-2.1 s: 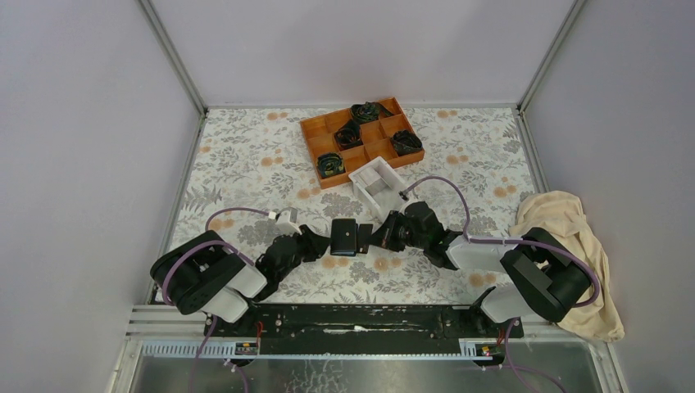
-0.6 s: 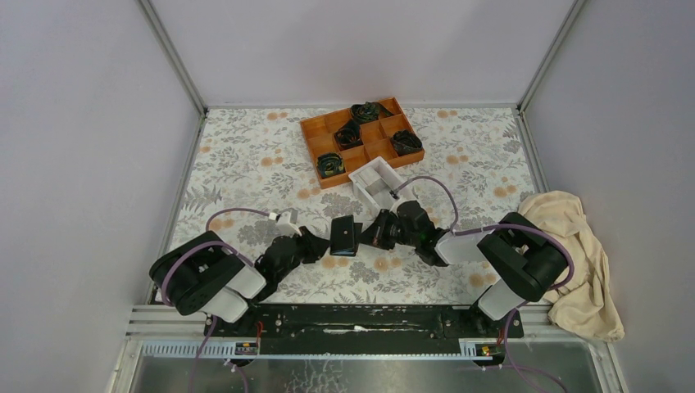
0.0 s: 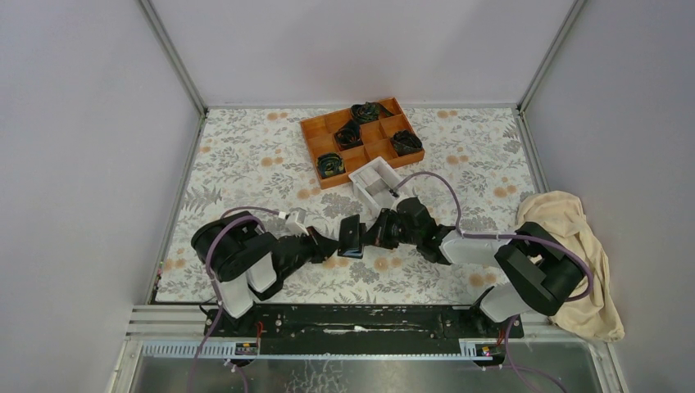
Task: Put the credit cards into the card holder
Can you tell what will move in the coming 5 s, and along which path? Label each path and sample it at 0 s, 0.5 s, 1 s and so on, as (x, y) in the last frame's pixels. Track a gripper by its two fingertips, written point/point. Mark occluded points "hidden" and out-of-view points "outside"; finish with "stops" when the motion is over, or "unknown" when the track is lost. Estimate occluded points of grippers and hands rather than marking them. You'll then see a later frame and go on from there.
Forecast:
black card holder with blue lining: (351, 237) (357, 238) (355, 240) (352, 242) (349, 243) (347, 243) (346, 243) (346, 243) (345, 244) (341, 245) (338, 245)
black credit card: (359, 238) (362, 236) (353, 233) (342, 236) hidden hidden hidden hidden hidden hidden hidden
robot's left gripper: (340, 241)/(340, 241) (348, 244)/(349, 243) (341, 249)/(346, 249) (331, 243)/(337, 243) (323, 241)/(330, 240) (324, 234)/(330, 233) (326, 232)/(334, 232) (323, 226)/(332, 225) (327, 223)/(336, 222) (324, 232)/(328, 231) (319, 238)/(322, 238)
robot's right gripper: (360, 239)/(360, 239) (361, 239)/(361, 239) (356, 238)/(356, 238) (346, 239)/(346, 239) (341, 243)/(341, 243) stops

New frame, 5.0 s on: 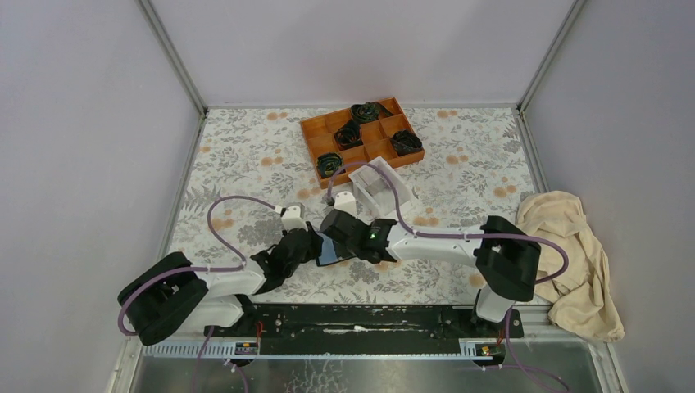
robot's right gripper: (339, 244)/(339, 244) (347, 231)/(347, 231) (339, 235)/(339, 235) (339, 234)/(339, 234) (341, 234)/(341, 234) (344, 236)/(344, 236) (343, 237)/(343, 237) (343, 237)/(343, 237) (341, 239)/(341, 239) (337, 241)/(337, 241) (342, 244)/(342, 244)

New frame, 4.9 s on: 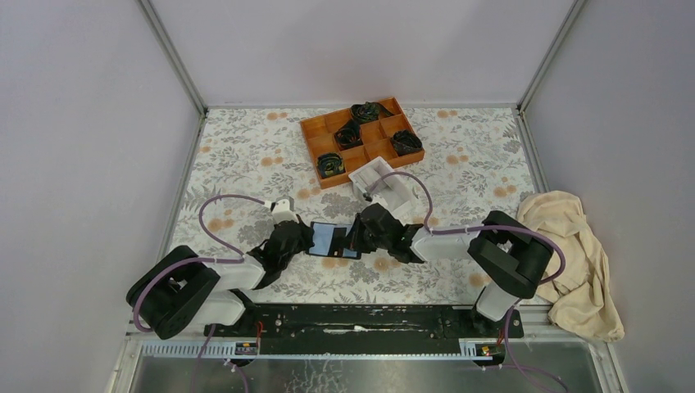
robot's right gripper: (342, 244)/(342, 244) (340, 245)/(340, 245) (340, 242)/(340, 242) (339, 239)/(339, 239) (328, 240)/(328, 240) (325, 241)/(336, 242) (331, 241)/(341, 241) (339, 240)/(340, 240) (340, 239)/(340, 239) (338, 241)/(338, 241) (331, 240)/(331, 240)

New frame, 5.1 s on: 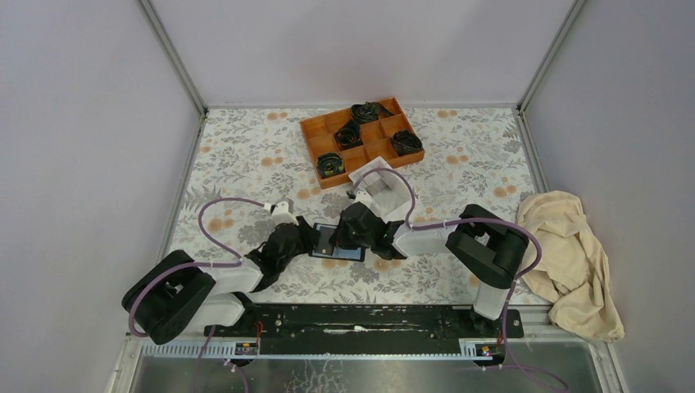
robot's left gripper: (312, 233)/(319, 231) (303, 233)/(308, 231) (305, 234)/(305, 234) (310, 234)/(310, 234) (313, 234)/(313, 234) (306, 235)/(310, 233) (299, 220)/(313, 215) (310, 214)/(332, 210) (318, 204)/(340, 200) stops
robot's right gripper: (331, 240)/(331, 240) (339, 238)/(339, 238) (340, 237)/(340, 237) (338, 236)/(338, 236) (336, 236)/(336, 236) (338, 236)/(339, 236) (332, 206)/(355, 196) (371, 173)/(390, 166) (379, 179)/(394, 173) (382, 182)/(392, 177) (387, 181)/(389, 180)

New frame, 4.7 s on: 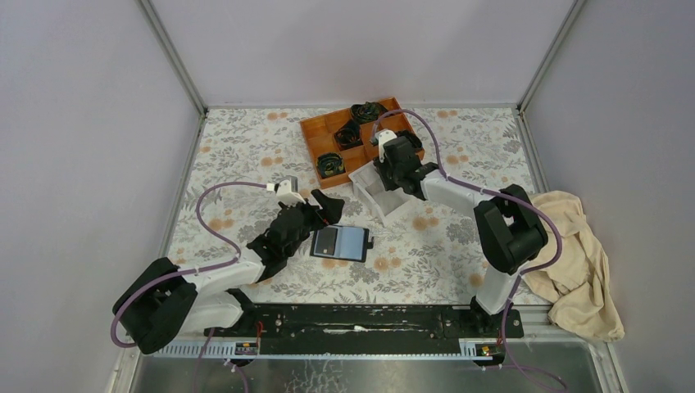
white credit card: (376, 187) (376, 187) (390, 175) (385, 197) (375, 224) (372, 228) (366, 234) (367, 243) (365, 244) (353, 240) (335, 240)
robot's left gripper: (320, 206)/(342, 200) (320, 205)/(341, 199) (321, 202)/(342, 197) (334, 206)/(351, 209) (351, 213)/(366, 222) (361, 219)/(373, 232) (361, 229)/(366, 240) (367, 238)/(367, 242) (368, 241)/(368, 241) (354, 227)/(354, 227) (340, 230)/(340, 230)
robot's right gripper: (385, 180)/(389, 178) (390, 178)/(390, 178) (396, 168)/(396, 168) (394, 206)/(394, 206) (383, 229)/(383, 229) (374, 236)/(374, 236) (372, 236)/(372, 236) (374, 241)/(374, 241) (375, 241)/(375, 241) (374, 230)/(382, 227) (370, 229)/(371, 229)

